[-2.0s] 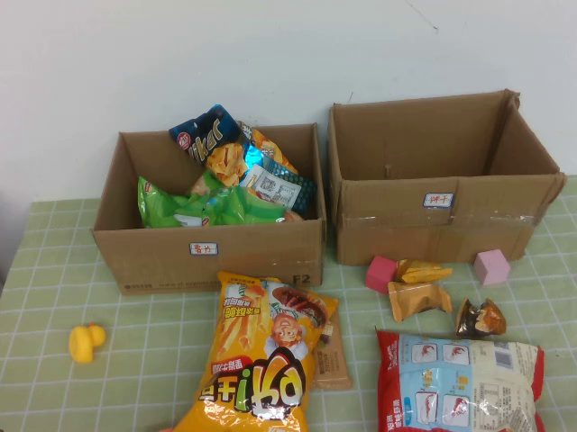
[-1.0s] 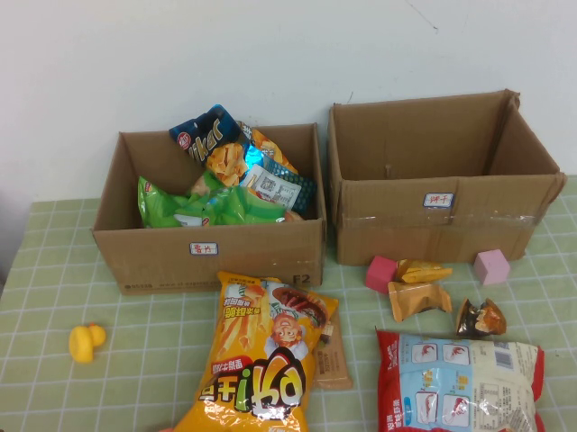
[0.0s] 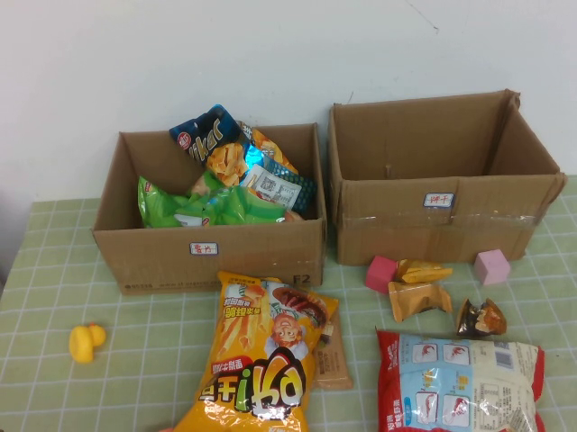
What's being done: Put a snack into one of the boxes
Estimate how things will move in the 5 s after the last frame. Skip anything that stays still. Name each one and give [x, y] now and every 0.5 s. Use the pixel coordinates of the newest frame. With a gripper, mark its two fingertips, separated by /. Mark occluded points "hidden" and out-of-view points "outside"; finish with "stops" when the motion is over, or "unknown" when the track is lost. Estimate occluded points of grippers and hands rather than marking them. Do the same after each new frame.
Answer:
red and light blue snack bag: [461, 389] [461, 389] [461, 389] [461, 389] [461, 389] [461, 393] [444, 360] [361, 246] [308, 182] [256, 117] [244, 133]
robot's right gripper: outside outside outside [479, 408]/[482, 383] [442, 413]/[468, 362] [439, 414]/[461, 367] [433, 366]/[441, 350] [324, 196]/[334, 182] [246, 89]/[258, 76] [245, 89]/[259, 83] [241, 123]/[254, 115]

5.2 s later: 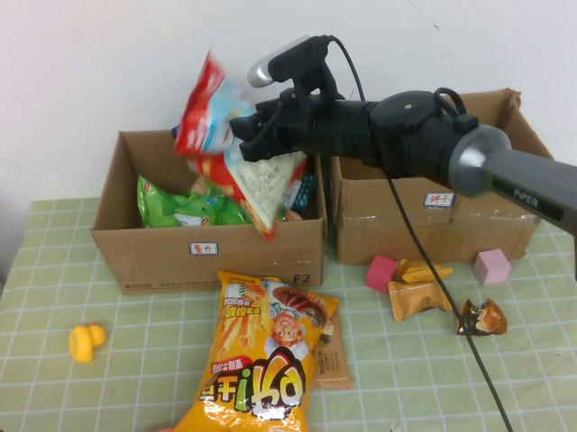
red and light blue snack bag: [243, 148] [242, 153] [241, 159] [240, 164] stops
small dark brown snack packet: [481, 319] [481, 319] [481, 319] [481, 319] [481, 319] [481, 319] [481, 319] [478, 299] [473, 217] [465, 86] hidden
robot's right gripper: [235, 126]/[259, 112] [227, 74]/[233, 71] [259, 89]/[260, 88] [484, 172]/[485, 172] [574, 315]/outside [499, 324]/[543, 317] [463, 334]/[502, 328] [468, 323]/[488, 322] [511, 164]/[514, 163] [478, 98]/[483, 97] [456, 137]/[488, 131]

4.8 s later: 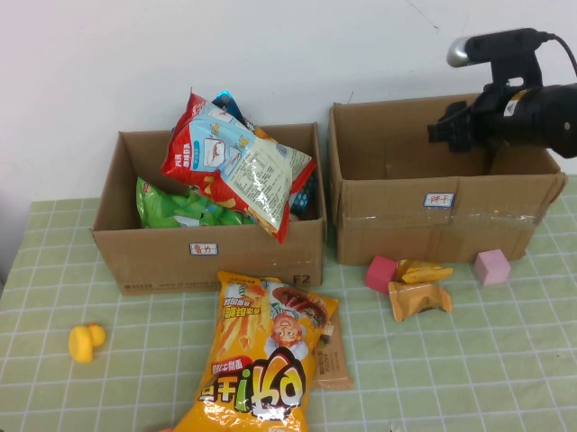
small gold snack packet: [419, 300] [419, 300] [419, 300] [419, 300] [419, 300] [414, 301] [409, 303] [409, 303] [411, 303] [417, 300] [412, 226]
robot's right gripper: [443, 126]/[476, 120] [503, 156]/[505, 155] [473, 288]/[473, 288] [435, 305]/[483, 304] [402, 292]/[445, 292] [404, 307]/[431, 307] [407, 281]/[408, 281] [405, 248]/[412, 246] [393, 298]/[430, 293] [404, 304]/[429, 306] [397, 227]/[418, 224]

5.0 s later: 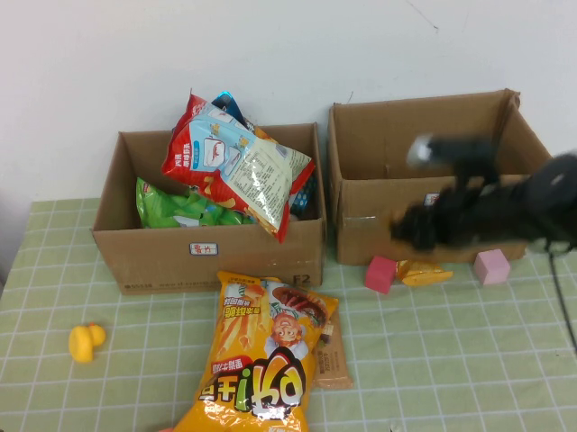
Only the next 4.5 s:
small gold snack packet: [412, 226] [456, 87] hidden hidden hidden hidden hidden hidden hidden hidden
robot's right gripper: [397, 227]/[418, 224] [447, 105]/[480, 98] [430, 116]/[444, 115] [559, 113]/[559, 112] outside outside outside outside outside outside

